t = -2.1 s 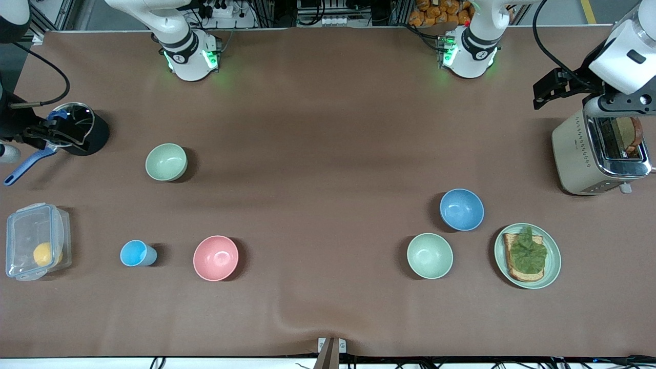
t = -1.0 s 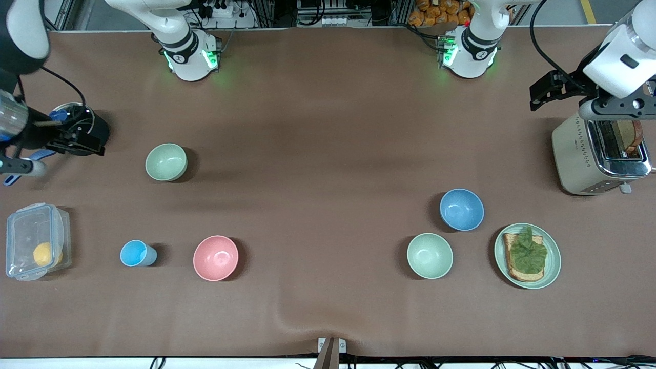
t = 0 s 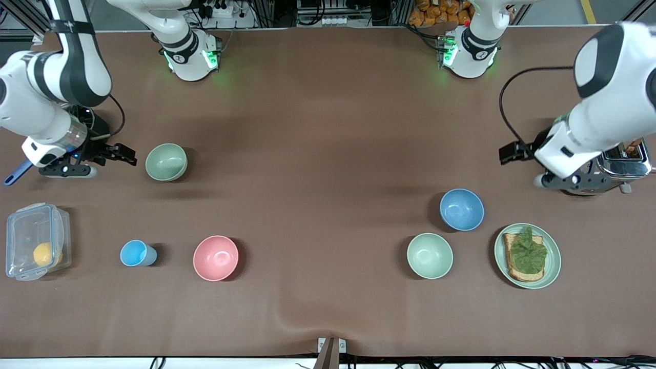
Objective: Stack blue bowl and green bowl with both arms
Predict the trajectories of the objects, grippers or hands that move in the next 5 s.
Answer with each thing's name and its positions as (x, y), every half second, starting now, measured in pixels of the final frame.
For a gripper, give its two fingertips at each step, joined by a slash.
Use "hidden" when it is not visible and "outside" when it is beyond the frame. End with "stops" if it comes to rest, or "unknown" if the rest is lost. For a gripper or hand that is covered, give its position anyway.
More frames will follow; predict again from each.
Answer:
green bowl: (166, 162) (166, 162) (165, 163) (170, 166) (177, 172) (196, 177) (243, 178) (294, 171) (325, 163) (334, 157) (340, 155)
blue bowl: (461, 209) (461, 209) (461, 209) (461, 209) (461, 209) (462, 211) (469, 216) (475, 220) (465, 218) stops
robot's left gripper: (502, 163)/(539, 162) (490, 196)/(522, 195) (478, 204)/(507, 202) (467, 206)/(494, 204) (464, 208)/(486, 206) (475, 210)/(477, 209) (491, 216)/(493, 216) (490, 218)/(492, 218) (481, 213)/(483, 212) stops
robot's right gripper: (105, 163)/(134, 163) (110, 166)/(138, 166) (128, 174)/(150, 174) (140, 177)/(150, 177) (147, 177)/(149, 177) (173, 175)/(175, 175) (224, 175)/(225, 175) (281, 159)/(282, 160) (309, 152)/(310, 153) (319, 145)/(320, 146) (323, 145)/(325, 146)

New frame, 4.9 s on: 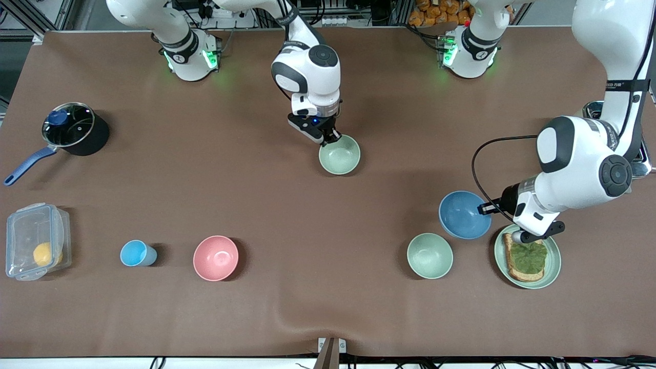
blue bowl: (464, 214) (463, 214) (449, 211) (433, 207) (395, 191) (363, 180) (342, 169) (338, 165) (341, 160) (344, 154) (345, 151)
robot's left gripper: (480, 211)/(481, 210) (478, 210)/(480, 210) (465, 207)/(466, 206) (449, 202)/(450, 201) (411, 185)/(412, 185) (379, 174)/(381, 173) (359, 163)/(360, 162) (355, 159)/(357, 158) (357, 155)/(358, 154) (362, 148)/(364, 147) (361, 147)/(363, 146)
robot's right gripper: (323, 145)/(324, 145) (323, 143)/(333, 150) (313, 149)/(330, 166) (300, 158)/(312, 180) (307, 153)/(316, 177) (308, 152)/(316, 175) (312, 154)/(318, 177) stops

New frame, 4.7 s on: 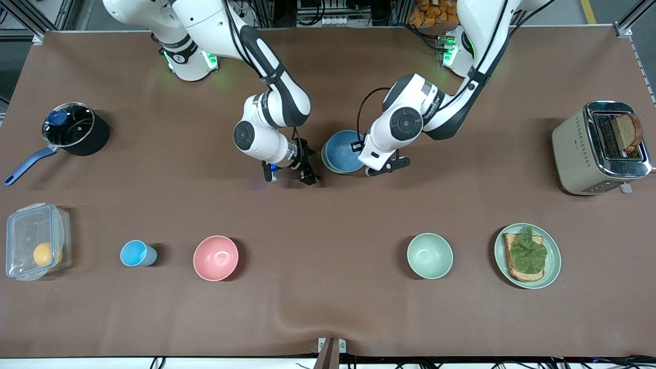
robot's left gripper: (363, 146)/(365, 146) (359, 147)/(361, 147) (359, 148)/(360, 147) (351, 149)/(361, 146) (345, 150)/(370, 144) (378, 169)/(407, 160) (439, 185)/(467, 171) (480, 167)/(512, 156) (515, 151)/(552, 148) (545, 127)/(589, 126) (552, 119)/(599, 120)
robot's right gripper: (313, 154)/(318, 177) (313, 154)/(318, 177) (313, 154)/(318, 177) (313, 154)/(318, 177) (314, 154)/(319, 177) (302, 150)/(309, 175) (273, 148)/(283, 172) (242, 144)/(254, 170) (191, 137)/(208, 164) (123, 133)/(149, 155) (64, 123)/(95, 137)

